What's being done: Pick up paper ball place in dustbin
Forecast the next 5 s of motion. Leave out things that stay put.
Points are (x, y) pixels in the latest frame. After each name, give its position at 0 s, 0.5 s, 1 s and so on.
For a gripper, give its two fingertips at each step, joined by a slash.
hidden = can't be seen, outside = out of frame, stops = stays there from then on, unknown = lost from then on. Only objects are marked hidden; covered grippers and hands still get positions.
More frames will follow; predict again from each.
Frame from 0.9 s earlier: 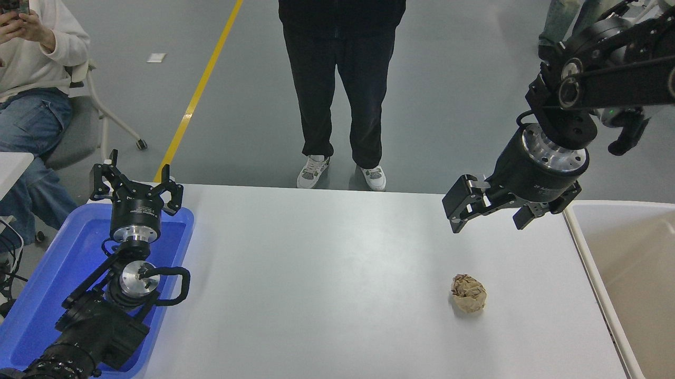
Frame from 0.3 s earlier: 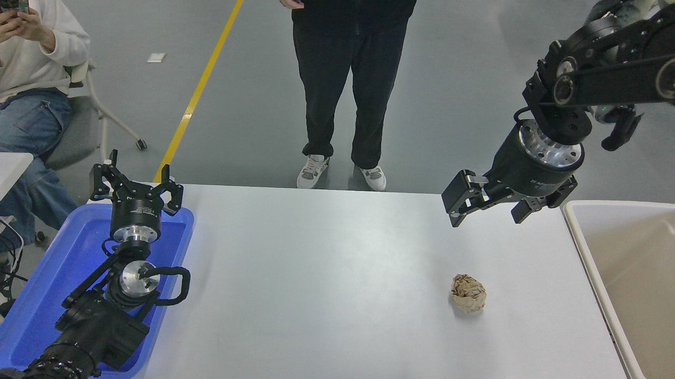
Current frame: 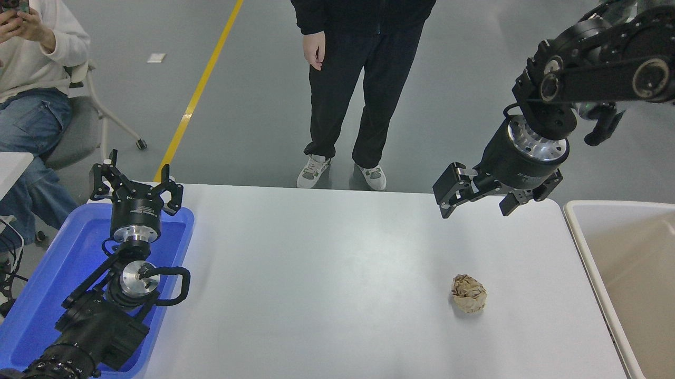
crumpled brown paper ball: (468, 294) (468, 294) (468, 294) (468, 294) (473, 299) (475, 301) (476, 300) (478, 300) (489, 294) (510, 264) (538, 199)
robot's right gripper: (448, 211)/(503, 210) (429, 212)/(479, 211) (429, 243)/(473, 239) (435, 280)/(476, 274) (441, 288)/(481, 283) (445, 290)/(485, 283) (449, 290)/(485, 283) (460, 290)/(479, 286) (477, 289)/(477, 289) (500, 260)/(500, 260) (522, 183)/(522, 183)

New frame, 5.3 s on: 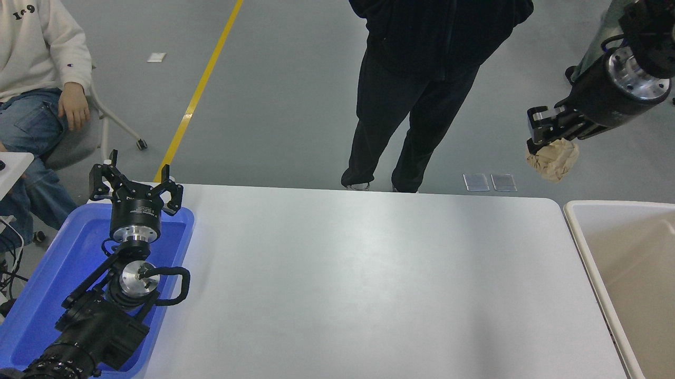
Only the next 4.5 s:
crumpled brown paper ball: (553, 158) (623, 85) (659, 95) (674, 157) (665, 218) (644, 273) hidden hidden hidden hidden
robot's right gripper: (535, 150)/(535, 150) (626, 65)/(626, 65) outside outside outside (673, 266)/(664, 303) outside/(667, 306) outside (619, 148)/(603, 189) (535, 106)/(511, 147)

